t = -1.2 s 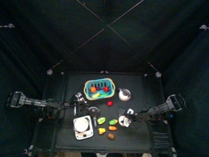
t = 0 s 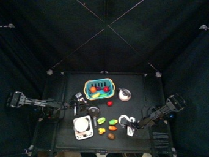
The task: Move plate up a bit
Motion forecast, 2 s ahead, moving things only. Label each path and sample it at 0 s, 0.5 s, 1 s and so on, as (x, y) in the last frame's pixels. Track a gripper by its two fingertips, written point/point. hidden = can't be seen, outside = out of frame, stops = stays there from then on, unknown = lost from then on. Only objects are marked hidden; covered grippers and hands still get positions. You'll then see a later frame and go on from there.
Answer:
small white plate: (124, 120) (124, 120) (124, 118) (125, 114) (126, 111)
robot's right gripper: (125, 130)/(125, 128) (124, 130)/(125, 128) (124, 127)/(124, 125) (123, 121)/(124, 120) (124, 116)/(124, 115)

